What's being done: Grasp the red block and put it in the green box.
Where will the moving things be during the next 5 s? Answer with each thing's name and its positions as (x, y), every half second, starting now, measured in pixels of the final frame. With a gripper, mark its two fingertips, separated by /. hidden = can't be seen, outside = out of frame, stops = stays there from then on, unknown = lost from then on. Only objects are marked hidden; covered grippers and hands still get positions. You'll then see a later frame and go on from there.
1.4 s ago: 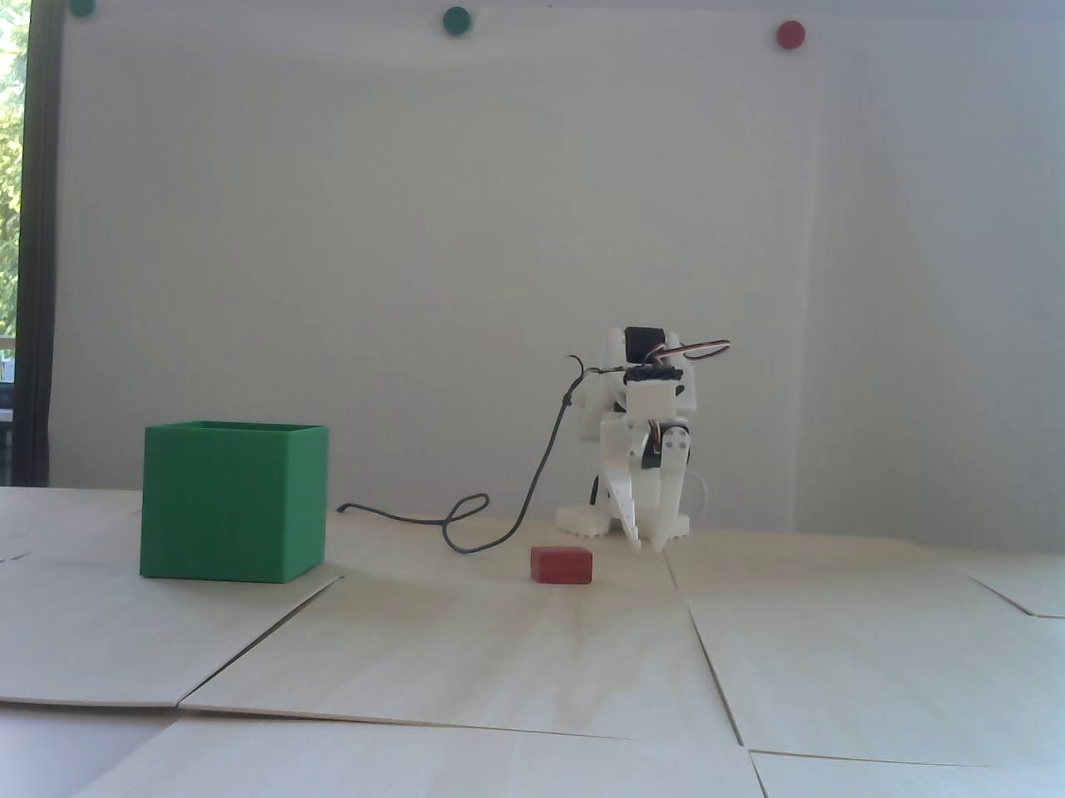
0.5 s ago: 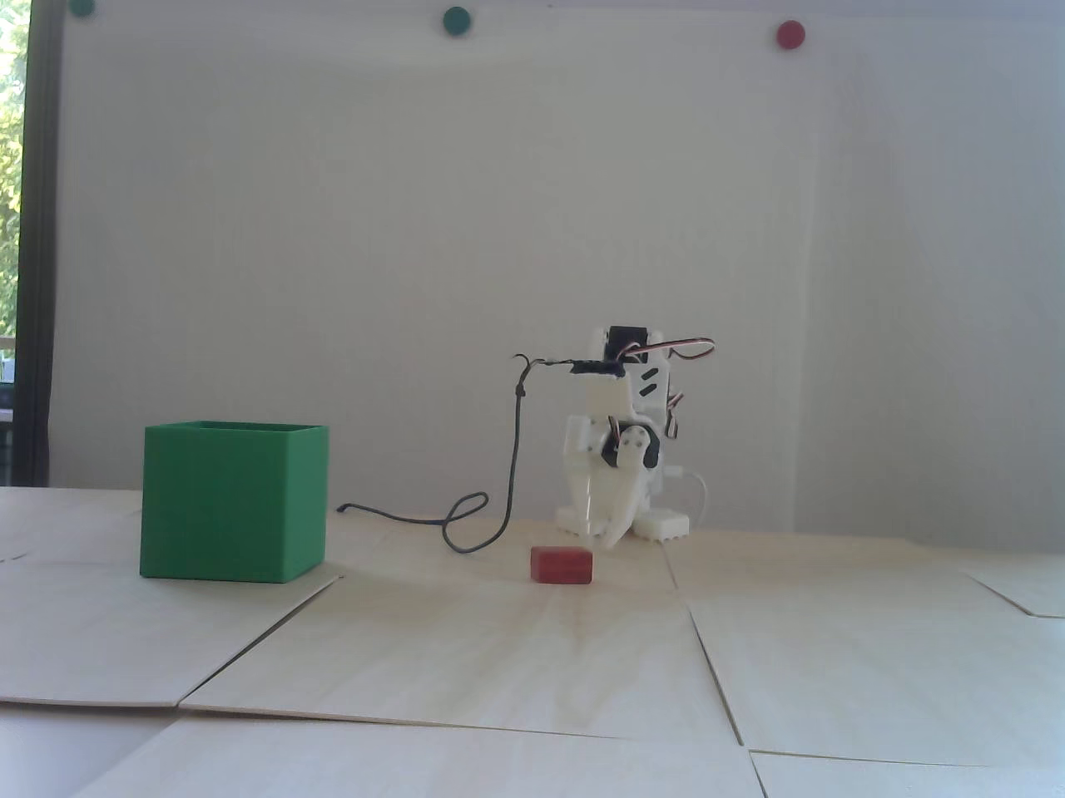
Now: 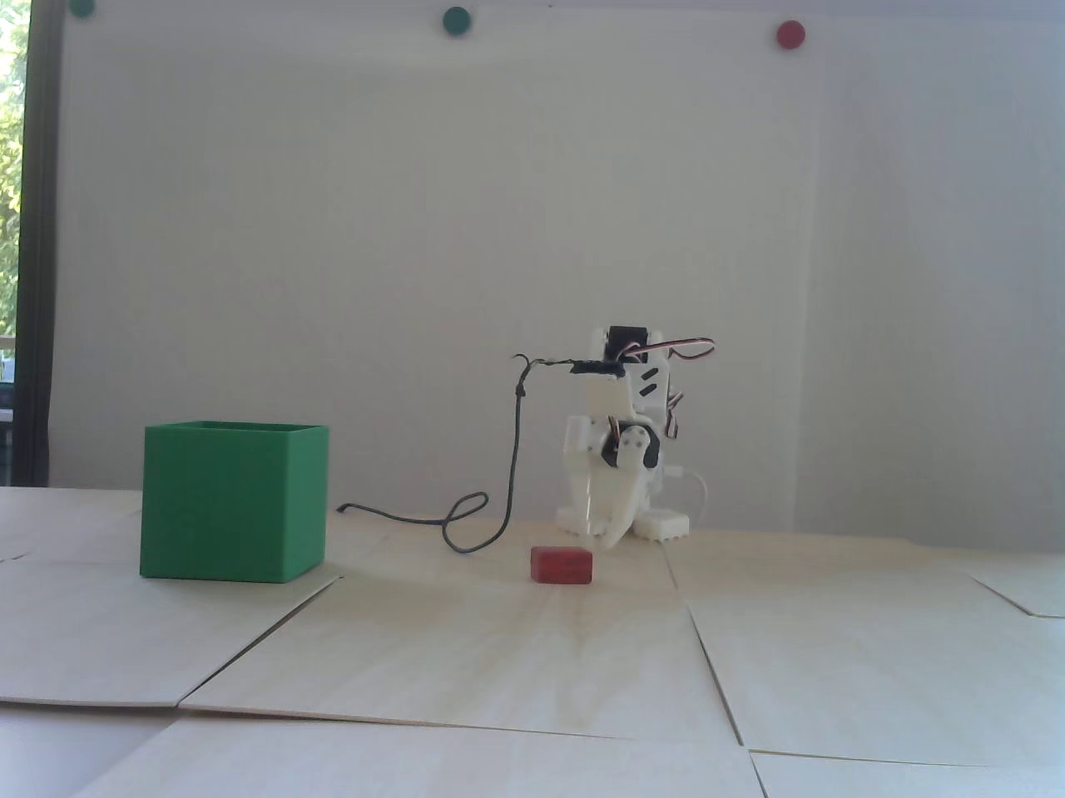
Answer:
gripper: (601, 540)/(602, 540) (601, 540)/(602, 540) (633, 525)/(634, 525) (642, 477)/(651, 476) (608, 480)/(618, 480) (527, 535)/(536, 537) (515, 544)/(534, 547) (530, 547)/(559, 551) (551, 549)/(593, 555) (557, 573)/(592, 580) (556, 576)/(588, 582)

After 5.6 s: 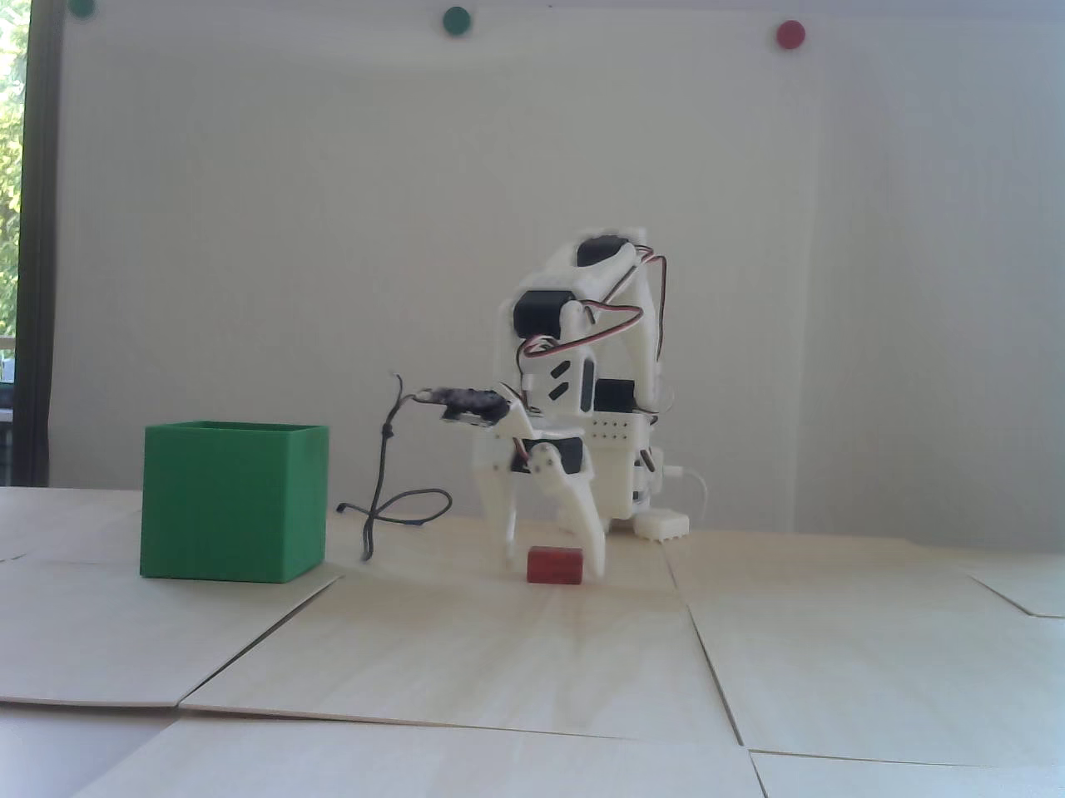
red block: (554, 565) (534, 564) (532, 562) (454, 414) (357, 292) (293, 246) (196, 258) (236, 274) hidden hidden hidden
gripper: (521, 576)/(571, 585) (509, 574)/(531, 578) (497, 569)/(518, 573) (446, 419)/(462, 420) (325, 271)/(333, 269) (250, 225)/(259, 220) (170, 234)/(177, 229) (207, 253)/(219, 248) (207, 252)/(244, 239) (283, 319)/(284, 319) (328, 257)/(329, 257)

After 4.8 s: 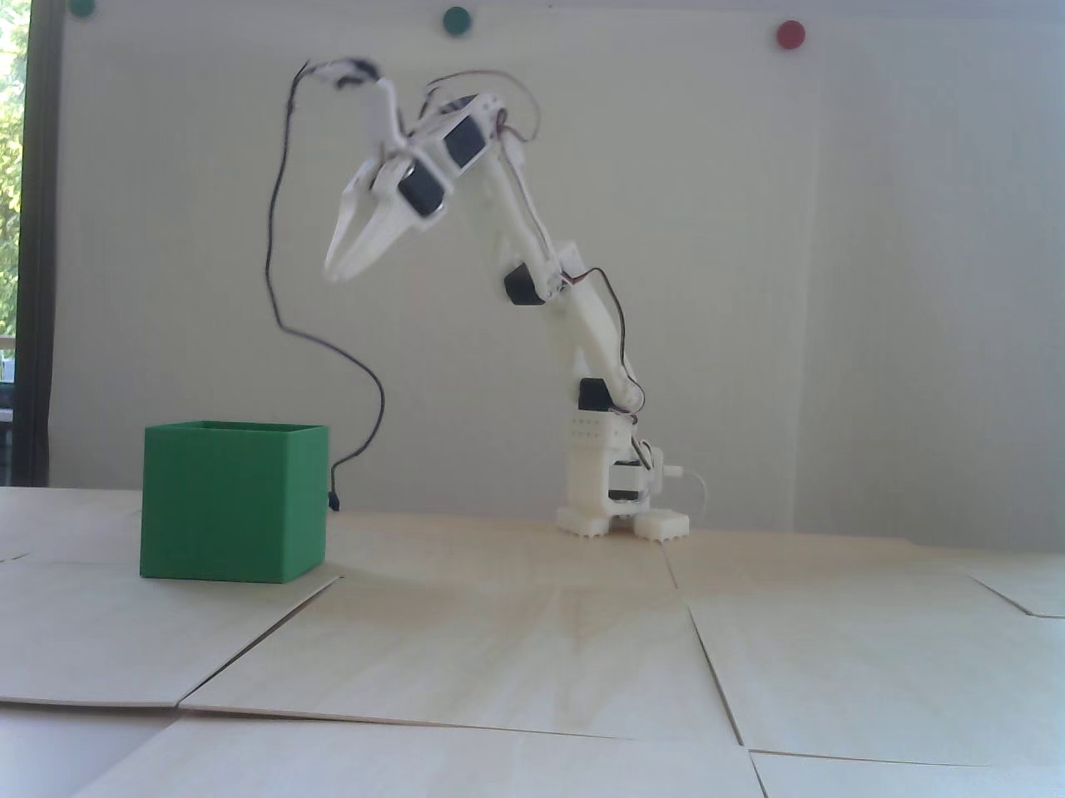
gripper: (327, 264)/(327, 264) (328, 257)/(329, 257) (332, 242)/(332, 242) (538, 380)/(539, 380) (587, 498)/(588, 498) (598, 540)/(599, 540) stops

